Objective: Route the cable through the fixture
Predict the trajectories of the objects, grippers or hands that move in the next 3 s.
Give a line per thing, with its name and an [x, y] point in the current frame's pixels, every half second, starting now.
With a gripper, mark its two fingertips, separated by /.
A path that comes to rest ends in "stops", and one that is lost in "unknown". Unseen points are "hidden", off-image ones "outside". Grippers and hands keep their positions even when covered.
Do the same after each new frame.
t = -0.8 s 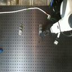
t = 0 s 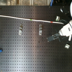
white cable with green and red marks: [36, 20] [36, 20] [36, 20] [36, 20] [36, 19] [35, 19] [35, 19]
robot's right gripper: [67, 29]/[67, 29] [66, 28]/[67, 28] [65, 28]/[66, 28] [63, 30]/[64, 30] [63, 29]/[63, 29] [62, 28]/[63, 28] [61, 27]/[62, 27]

